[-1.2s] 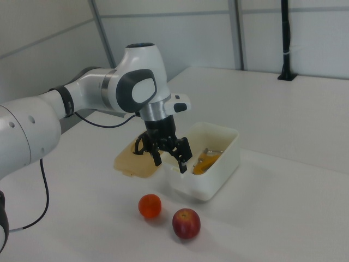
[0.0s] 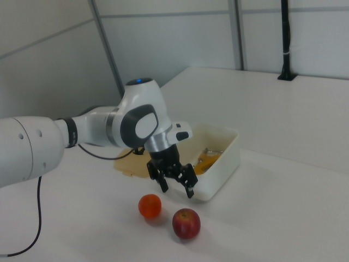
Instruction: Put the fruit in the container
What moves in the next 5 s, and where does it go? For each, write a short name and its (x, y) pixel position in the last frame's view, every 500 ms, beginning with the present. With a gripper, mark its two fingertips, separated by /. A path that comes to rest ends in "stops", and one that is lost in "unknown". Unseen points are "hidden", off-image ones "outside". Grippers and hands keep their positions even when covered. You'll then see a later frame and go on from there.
red apple: (187, 224) (189, 218) (192, 212) (194, 202) (194, 172) (195, 151) (196, 162) (198, 172) stops
orange: (150, 206) (150, 206) (150, 206) (150, 206) (150, 206) (150, 206) (150, 206) (150, 206) (152, 205) (151, 186) (150, 166)
gripper: (191, 196)/(167, 191) (195, 221)/(171, 218) (201, 227)/(179, 226) (202, 198)/(181, 196) (195, 146)/(175, 140) (202, 156)/(184, 149) (179, 174)/(157, 169) (155, 196)/(131, 193) (163, 207)/(139, 209) (164, 206)/(145, 208) (160, 170)/(141, 171)

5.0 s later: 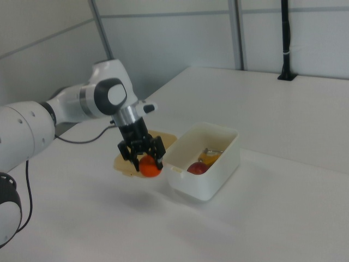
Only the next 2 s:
orange: (150, 166) (187, 138) (200, 143) (212, 149) (212, 149)
gripper: (160, 170)/(141, 171) (196, 144)/(179, 140) (195, 165)/(174, 160) (176, 169)/(150, 166) (175, 169)/(149, 165)

